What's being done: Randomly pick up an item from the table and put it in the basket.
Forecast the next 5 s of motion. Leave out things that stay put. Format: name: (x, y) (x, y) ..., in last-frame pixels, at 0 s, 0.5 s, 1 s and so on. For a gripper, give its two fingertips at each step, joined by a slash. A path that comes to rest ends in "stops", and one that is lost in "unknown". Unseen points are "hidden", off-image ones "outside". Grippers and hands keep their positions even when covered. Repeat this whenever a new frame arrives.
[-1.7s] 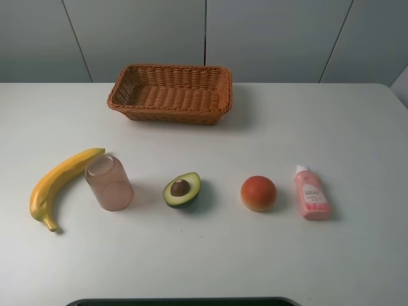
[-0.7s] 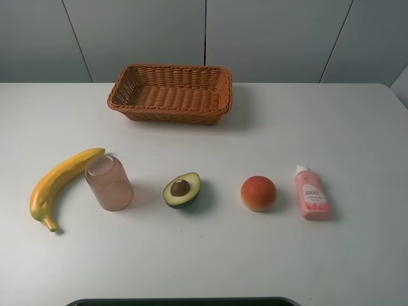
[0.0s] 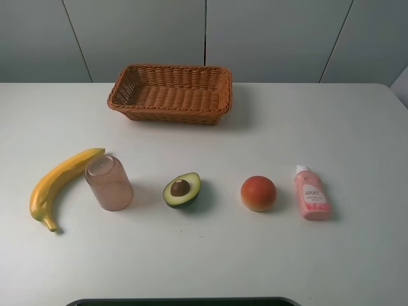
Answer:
black robot gripper: outside outside outside outside outside outside (217, 118)/(210, 106) (178, 208)/(169, 188) (175, 216)/(170, 176) (180, 218)/(172, 170) (185, 216)/(176, 169)

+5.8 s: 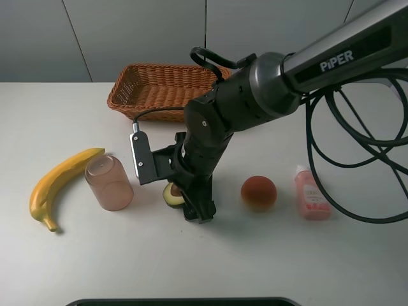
halved avocado with pit: (182, 190) (181, 191) (179, 184) (170, 159) (167, 78) (166, 19) (175, 75) (175, 81) (159, 89) (154, 96) (154, 97)
black robot gripper: (191, 218)/(178, 171) (188, 209)/(179, 178) (186, 203)/(178, 172) (179, 178)/(171, 147) (173, 101)/(169, 69) (169, 43)/(169, 11) (177, 94)/(178, 69) (177, 99)/(179, 74) (166, 99)/(177, 71) (165, 97)/(176, 70) (159, 68)/(170, 45)

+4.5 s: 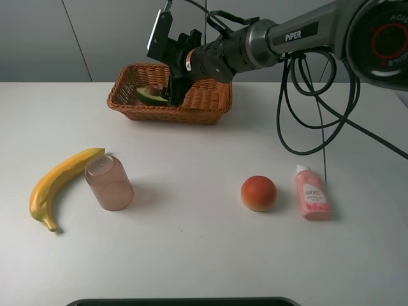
black robot gripper: (165, 98)/(177, 71) (159, 69)/(171, 46) (180, 47)/(188, 27) (216, 14)/(218, 1) outside outside outside outside outside outside outside

